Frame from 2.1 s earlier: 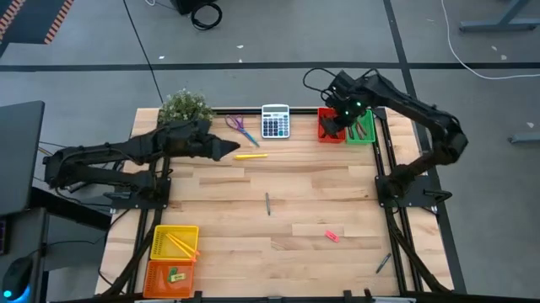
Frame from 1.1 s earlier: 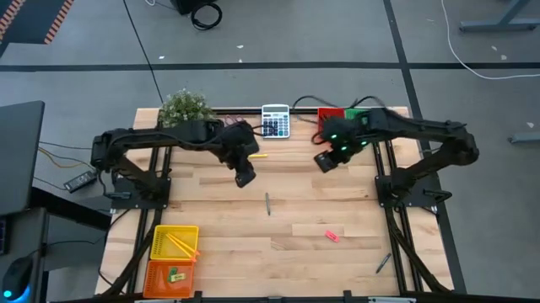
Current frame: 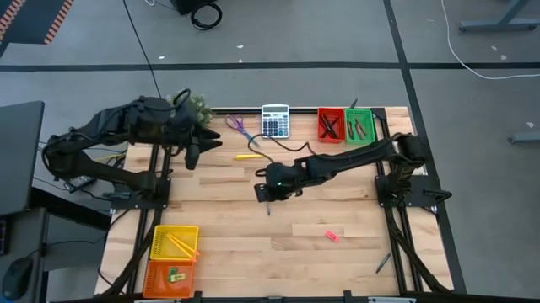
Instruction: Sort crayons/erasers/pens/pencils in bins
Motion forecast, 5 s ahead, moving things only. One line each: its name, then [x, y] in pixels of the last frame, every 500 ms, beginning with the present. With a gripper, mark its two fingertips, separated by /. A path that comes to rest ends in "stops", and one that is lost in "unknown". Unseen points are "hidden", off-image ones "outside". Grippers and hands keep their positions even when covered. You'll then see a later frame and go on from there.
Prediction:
gray crayon: [267, 204] [267, 204] [267, 204] [267, 204] [268, 204] [275, 203] [291, 202] [299, 201] [300, 201] [309, 190] [324, 171]
robot's left gripper: [222, 136]/[224, 142] [214, 140]/[216, 147] stops
robot's right gripper: [262, 199]/[267, 198] [265, 206]/[270, 205] [267, 204]/[272, 204] [267, 205]/[273, 204] [269, 205]/[273, 205] [274, 204]/[276, 203] [291, 204]/[294, 203] [301, 203]/[303, 202] [301, 202]/[303, 201] [300, 202]/[301, 201] [307, 189]/[309, 188]

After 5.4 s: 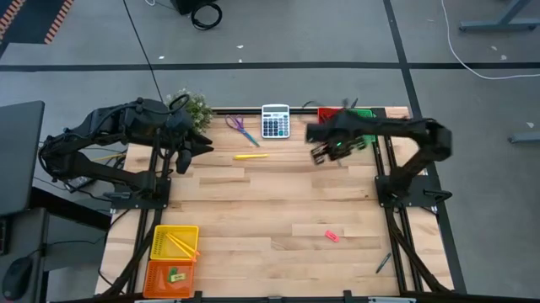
gray crayon: [337, 156] [343, 147] [348, 138] [354, 130] stops
robot's left gripper: [212, 143]/[214, 149] [213, 142]/[215, 147] [213, 142]/[215, 147] [213, 142]/[215, 147] [213, 140]/[215, 146] [213, 140]/[215, 146] [213, 143]/[215, 149] [213, 148]/[215, 153] [213, 155]/[215, 159] [219, 151]/[221, 154] [255, 159]/[255, 164]
robot's right gripper: [335, 159]/[337, 158] [356, 126]/[358, 126] [355, 125]/[358, 124] [355, 127]/[362, 127] [346, 172]/[353, 172] [348, 228]/[356, 229] [327, 238]/[333, 234] [335, 238]/[339, 233] [332, 236]/[335, 231] [325, 225]/[325, 225] [311, 188]/[311, 188]

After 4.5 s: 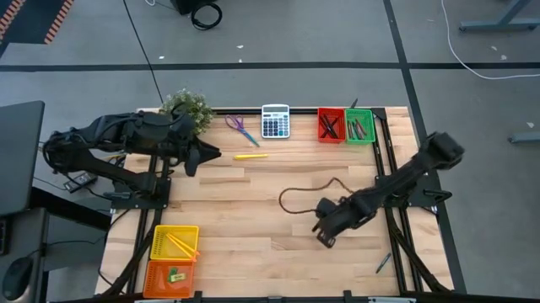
pink eraser: hidden hidden [307, 189] hidden [305, 193] [304, 190] [304, 189] [304, 189] [287, 195] [244, 211] [201, 227]
robot's left gripper: [219, 151]/[221, 154] [255, 159]/[255, 164] [296, 188]/[297, 195] [308, 191]/[309, 199] [303, 180]/[305, 189] [301, 176]/[305, 188] [308, 188]/[311, 197] [310, 188]/[312, 194] [309, 190]/[310, 191] [282, 187]/[283, 188] [205, 226]/[205, 228]
robot's right gripper: [325, 225]/[325, 225] [311, 188]/[311, 188] [303, 194]/[303, 193] [302, 197]/[302, 196] [303, 198]/[303, 198] [302, 195]/[302, 194] [302, 195]/[302, 194] [302, 195]/[302, 194] [302, 197]/[302, 194] [304, 203]/[304, 198] [305, 203]/[305, 198]

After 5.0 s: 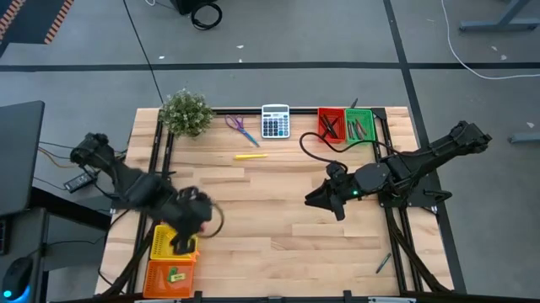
pink eraser: [201, 227] hidden hidden hidden hidden hidden hidden hidden [252, 201] [262, 194] hidden
robot's left gripper: [205, 226]/[205, 228] [181, 268]/[181, 269] [175, 276]/[176, 278] [175, 273]/[176, 275] [179, 281]/[180, 284] [179, 280]/[181, 285] [171, 279]/[173, 291] [195, 238]/[197, 247] [228, 174]/[230, 181] [242, 170]/[243, 177] [259, 185]/[260, 192]
robot's right gripper: [305, 203]/[305, 198] [305, 203]/[305, 198] [307, 203]/[308, 198] [306, 201]/[307, 196] [306, 200]/[307, 195] [306, 200]/[307, 195] [306, 200]/[307, 195] [306, 200]/[307, 195] [304, 189]/[307, 186] [305, 181]/[308, 179] [305, 182]/[308, 180]

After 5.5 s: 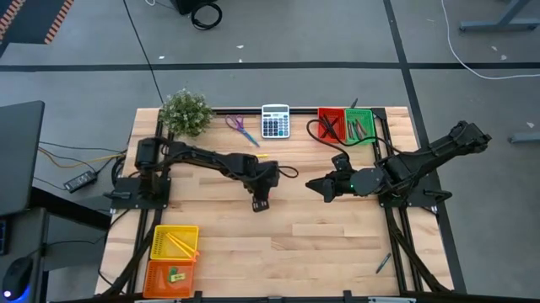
robot's left gripper: [265, 194]/[266, 200] [263, 194]/[264, 199] [264, 190]/[264, 191] [264, 191]/[264, 192] [264, 199]/[264, 200] [265, 204]/[266, 207] [265, 212]/[268, 218] [262, 206]/[265, 212] [259, 194]/[262, 200] [261, 186]/[264, 193] [264, 184]/[261, 195]

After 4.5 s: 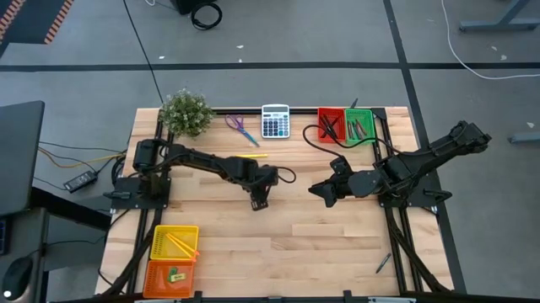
robot's left gripper: [261, 186]/[264, 193] [264, 184]/[261, 195] [262, 187]/[259, 198] [262, 188]/[260, 194] [266, 185]/[265, 189] [268, 182]/[267, 186] [255, 190]/[255, 193] [245, 207]/[245, 209] [252, 216]/[254, 220] [244, 217]/[250, 227] [247, 219]/[255, 224]
robot's right gripper: [309, 190]/[312, 187] [309, 190]/[312, 187] [308, 186]/[312, 183] [308, 185]/[312, 182] [309, 185]/[312, 182] [316, 193]/[319, 189] [326, 202]/[329, 197] [326, 202]/[329, 198] [324, 202]/[328, 198] [326, 211]/[329, 207] [328, 215]/[331, 211]

